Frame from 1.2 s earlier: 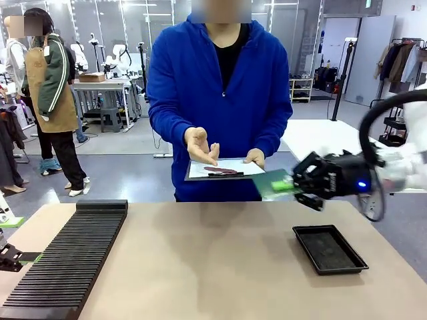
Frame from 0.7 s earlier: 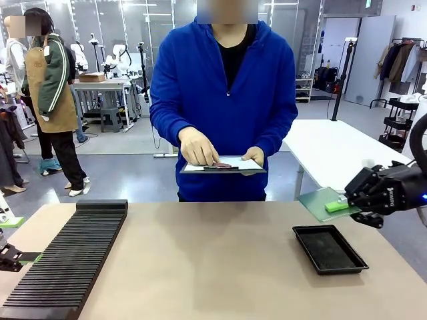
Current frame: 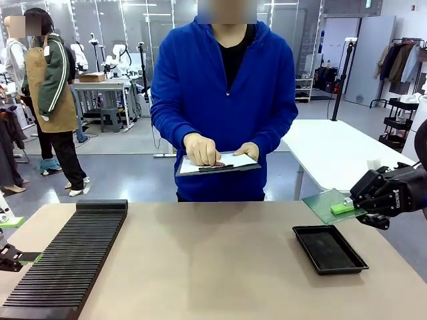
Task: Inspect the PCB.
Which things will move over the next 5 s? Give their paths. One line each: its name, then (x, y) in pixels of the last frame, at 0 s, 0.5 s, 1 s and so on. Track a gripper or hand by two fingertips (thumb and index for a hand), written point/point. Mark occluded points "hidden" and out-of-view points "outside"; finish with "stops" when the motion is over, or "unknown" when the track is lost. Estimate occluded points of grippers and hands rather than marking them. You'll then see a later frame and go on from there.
green circuit board: (334, 206) (335, 212) (335, 225) (331, 232) (323, 237) (322, 244) (324, 248) (325, 251) stops
clipboard with white paper: (218, 164) (198, 152) (213, 158) (209, 157) (203, 156) (200, 157) (204, 157) (207, 157) (209, 157) (209, 155) (206, 155)
maroon pen: (213, 164) (200, 130) (209, 132) (201, 127) (195, 123) (204, 119) (195, 125) (187, 130) (189, 131) (181, 130) (178, 128)
hand on the left: (220, 158)/(212, 165) (201, 125)/(198, 132) (207, 121)/(210, 128) (199, 109)/(207, 118) (181, 105)/(195, 113) (191, 101)/(209, 115) (190, 111)/(200, 122) (189, 121)/(191, 130) (191, 122)/(194, 131) (181, 121)/(185, 130) (171, 114)/(179, 124)
hand on the right: (234, 155)/(237, 165) (224, 147)/(220, 155) (232, 151)/(233, 164) (229, 149)/(229, 163) (225, 149)/(225, 162) (223, 150)/(224, 163) (226, 150)/(226, 163) (228, 151)/(228, 164) (228, 150)/(228, 163) stops
robot's right gripper: (333, 212)/(332, 211) (333, 218)/(333, 217) (336, 233)/(335, 232) (330, 238)/(329, 238) (323, 244)/(322, 243) (329, 250)/(315, 241) (338, 253)/(319, 244) (345, 251)/(320, 240) stops

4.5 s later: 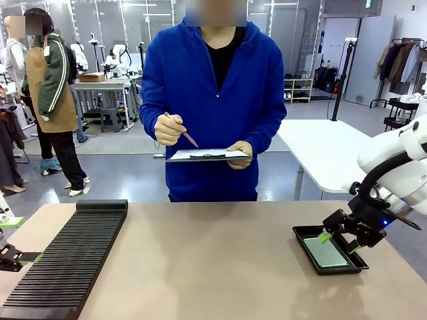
maroon pen: (181, 130) (178, 128) (175, 126) (176, 125) (181, 125) (188, 126) (191, 129) (193, 132) (204, 148) (211, 149) (212, 149)
hand on the left: (181, 121)/(185, 130) (171, 114)/(179, 124) (161, 107)/(173, 118) (156, 104)/(174, 115) (163, 108)/(186, 117) (184, 116)/(196, 121) (193, 125)/(199, 131) (198, 133)/(200, 142) (213, 148)/(206, 153) (219, 148)/(210, 150) (189, 146)/(177, 149)
hand on the right: (228, 149)/(228, 161) (227, 149)/(227, 161) (226, 148)/(226, 160) (225, 148)/(225, 160) (226, 148)/(226, 160) (231, 150)/(230, 160) (229, 150)/(228, 160) (225, 150)/(225, 161) (231, 147)/(230, 155) (237, 147)/(235, 156) (234, 149)/(232, 156)
robot's right gripper: (346, 251)/(321, 240) (346, 251)/(321, 240) (346, 249)/(321, 238) (354, 232)/(336, 207) (378, 237)/(376, 199) (382, 246)/(385, 208) stops

